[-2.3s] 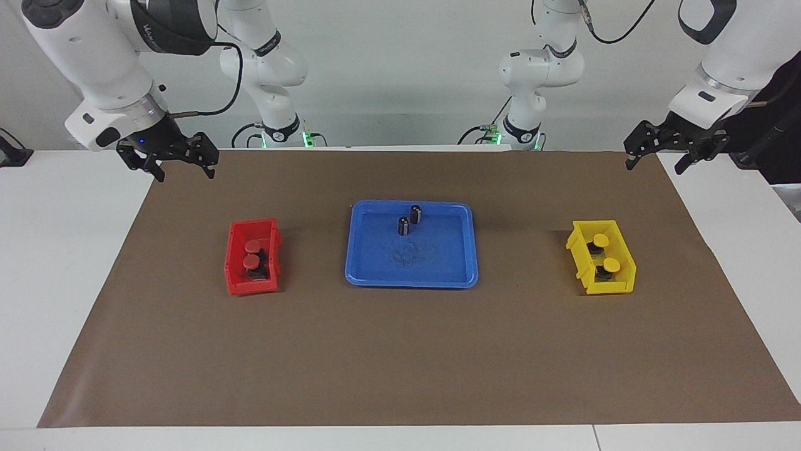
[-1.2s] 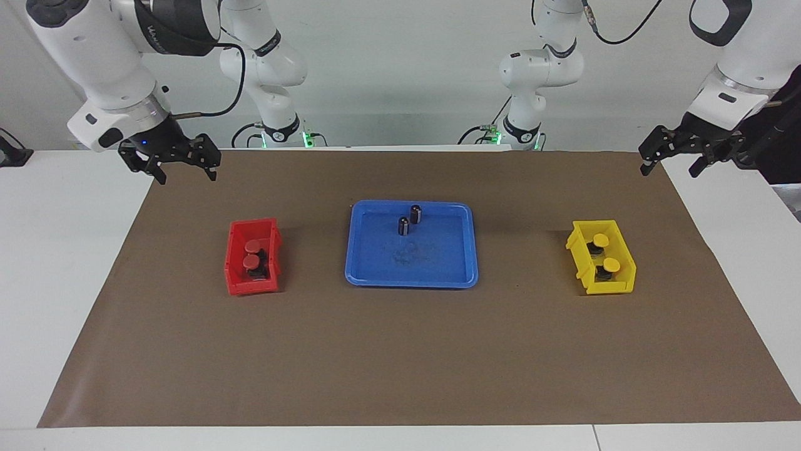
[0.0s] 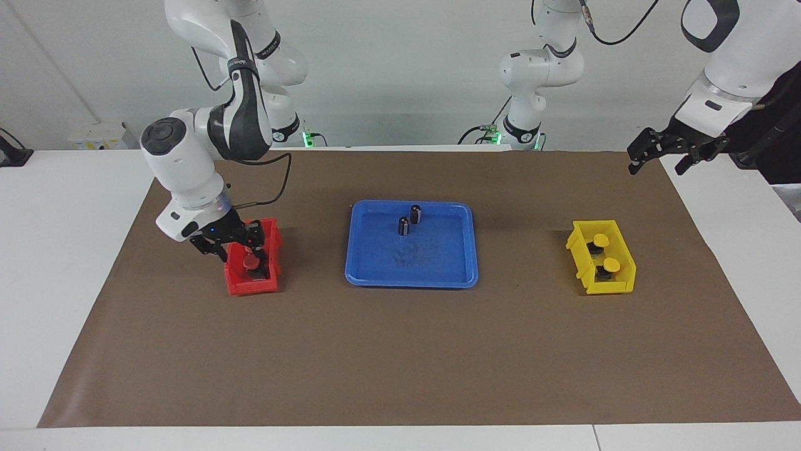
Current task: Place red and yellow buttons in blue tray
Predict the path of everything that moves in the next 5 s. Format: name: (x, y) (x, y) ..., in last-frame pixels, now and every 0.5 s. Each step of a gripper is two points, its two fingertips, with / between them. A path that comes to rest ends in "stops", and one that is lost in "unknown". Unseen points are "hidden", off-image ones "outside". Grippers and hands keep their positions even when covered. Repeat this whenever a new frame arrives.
red push button: (253, 267) (253, 267) (253, 267) (248, 259) (290, 252) (371, 250) (402, 251) stops
yellow push button: (607, 269) (607, 269) (607, 269) (607, 269) (607, 269) (607, 269) (607, 269) (607, 269) (611, 265) (587, 252) (473, 236)
robot's left gripper: (635, 171)/(679, 171) (618, 168)/(662, 170) (609, 168)/(653, 171) (614, 168)/(657, 170) (625, 194)/(667, 194) (621, 251)/(649, 250) (608, 270)/(634, 269) (600, 272)/(624, 270) (610, 274)/(625, 273) (586, 254)/(603, 252) (463, 238)/(479, 236)
robot's right gripper: (227, 259)/(256, 255) (233, 268)/(260, 264) (238, 269)/(262, 266) (240, 265)/(256, 263) (257, 252)/(275, 249) (377, 251)/(393, 251) (394, 255)/(409, 255) (387, 254)/(415, 255) (284, 241)/(320, 241) (221, 215)/(258, 212) (222, 232)/(256, 229)

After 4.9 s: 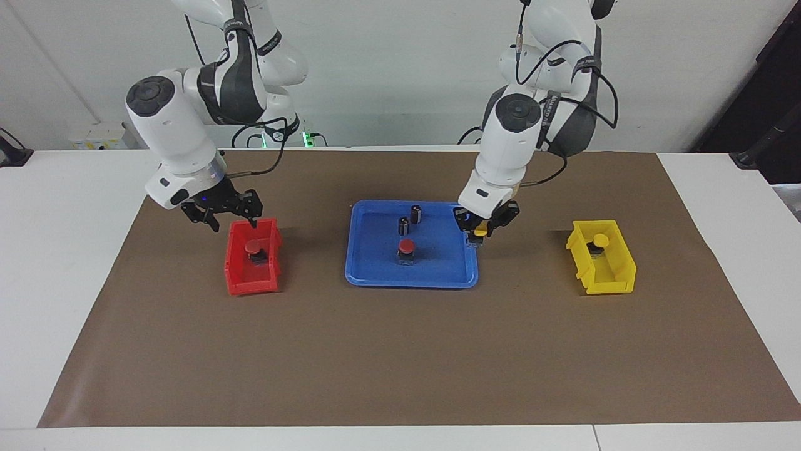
red push button: (255, 252) (255, 252) (255, 252) (254, 253) (253, 247) (297, 244) (356, 254) (370, 261) stops
yellow push button: (478, 234) (446, 246) (435, 249) stops
robot's left gripper: (471, 237)/(487, 235) (439, 248)/(454, 248) (428, 251)/(442, 251) (434, 241)/(469, 238) (548, 243)/(586, 242) (601, 249)/(634, 246) (597, 245)/(624, 242) (591, 246)/(616, 243) (593, 245)/(617, 243) (593, 245)/(618, 242) (593, 244)/(608, 243)
robot's right gripper: (218, 229)/(253, 226) (233, 247)/(263, 243) (240, 253)/(265, 249) (242, 252)/(261, 249) (237, 246)/(253, 242) (281, 244)/(299, 242) (358, 255)/(374, 253) (360, 260)/(377, 259) (309, 249)/(347, 250) (206, 199)/(249, 203) (151, 170)/(196, 173)

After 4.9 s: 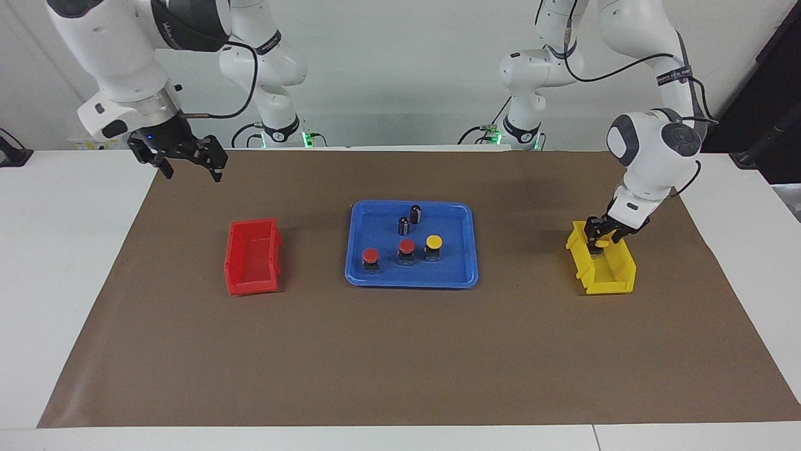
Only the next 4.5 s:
yellow push button: (598, 246) (582, 243) (565, 241) (530, 243) (480, 249) (463, 248) stops
robot's left gripper: (591, 244)/(613, 242) (599, 247)/(614, 246) (599, 229)/(617, 225) (522, 243)/(536, 239) (472, 250)/(486, 247) (457, 246)/(471, 243) (454, 244)/(468, 242) (451, 243)/(475, 238) (519, 224)/(553, 219) (590, 194)/(627, 190)

